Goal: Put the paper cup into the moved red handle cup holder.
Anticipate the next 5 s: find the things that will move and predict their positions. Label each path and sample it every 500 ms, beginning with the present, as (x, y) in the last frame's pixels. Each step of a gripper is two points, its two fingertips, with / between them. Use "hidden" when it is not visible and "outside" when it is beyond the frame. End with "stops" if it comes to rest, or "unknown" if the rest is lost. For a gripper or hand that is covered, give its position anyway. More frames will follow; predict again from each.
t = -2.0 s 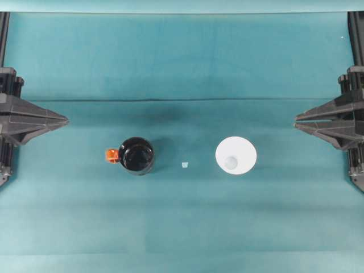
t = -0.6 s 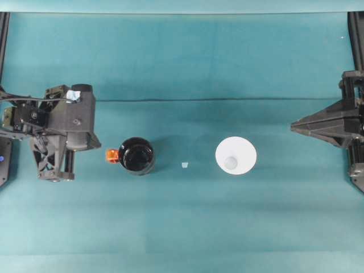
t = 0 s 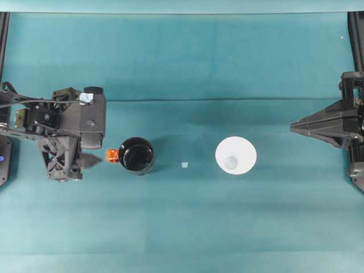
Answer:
black cup holder with red handle: (134, 156) (134, 156) (134, 156) (134, 155) (134, 155) (140, 152) (154, 148) (168, 143) (180, 147) (182, 153) (181, 154)
robot's left gripper: (108, 132)/(106, 163) (112, 134)/(110, 171) (117, 139)/(116, 173) (122, 140)/(121, 174) (122, 142)/(121, 172) (122, 152)/(122, 162) (129, 148)/(128, 158) (147, 140)/(147, 151) (164, 143)/(164, 154) (169, 150)/(169, 160) (169, 152)/(169, 161)

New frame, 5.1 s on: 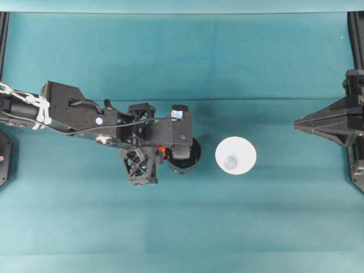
robot's left gripper: (168, 152)/(168, 162) (171, 152)/(171, 162) (170, 152)/(170, 162) (172, 144)/(172, 173) (172, 138)/(170, 172) (136, 120)/(132, 161) (125, 121)/(121, 161) (125, 121)/(121, 162) (124, 122)/(121, 162) (122, 124)/(119, 164) (122, 125)/(118, 164)
robot's right gripper: (296, 123)/(296, 123) (296, 123)/(296, 123) (296, 123)/(296, 123) (296, 123)/(296, 123) (296, 123)/(296, 123) (298, 132)/(298, 132) (291, 119)/(292, 118) (263, 133)/(273, 100) (247, 140)/(259, 101) (232, 153)/(242, 115) (231, 161)/(241, 125)

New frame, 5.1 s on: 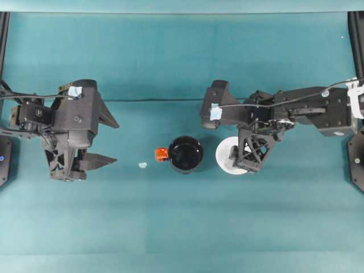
white paper cup: (236, 155) (236, 155) (234, 155) (230, 144) (224, 136) (205, 139) (187, 142) (187, 148) (186, 150) (185, 151) (186, 153)
robot's right gripper: (232, 162)/(242, 126) (230, 154)/(237, 129) (232, 143)/(232, 143) (232, 138)/(232, 138) (222, 117)/(222, 117) (196, 114)/(196, 114) (187, 124)/(187, 124) (187, 133)/(187, 133) (187, 134)/(187, 134) (185, 134)/(185, 134) (181, 150)/(188, 125)

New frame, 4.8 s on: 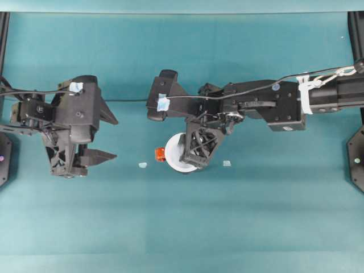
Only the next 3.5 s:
robot's left gripper: (121, 122)/(118, 161) (121, 122)/(118, 161) (121, 124)/(118, 163) (120, 129)/(117, 168) (117, 129)/(113, 168) stops
robot's right gripper: (184, 140)/(186, 132) (179, 157)/(189, 123) (181, 149)/(190, 112) (195, 139)/(201, 99) (213, 141)/(218, 99) (224, 139)/(229, 95) stops

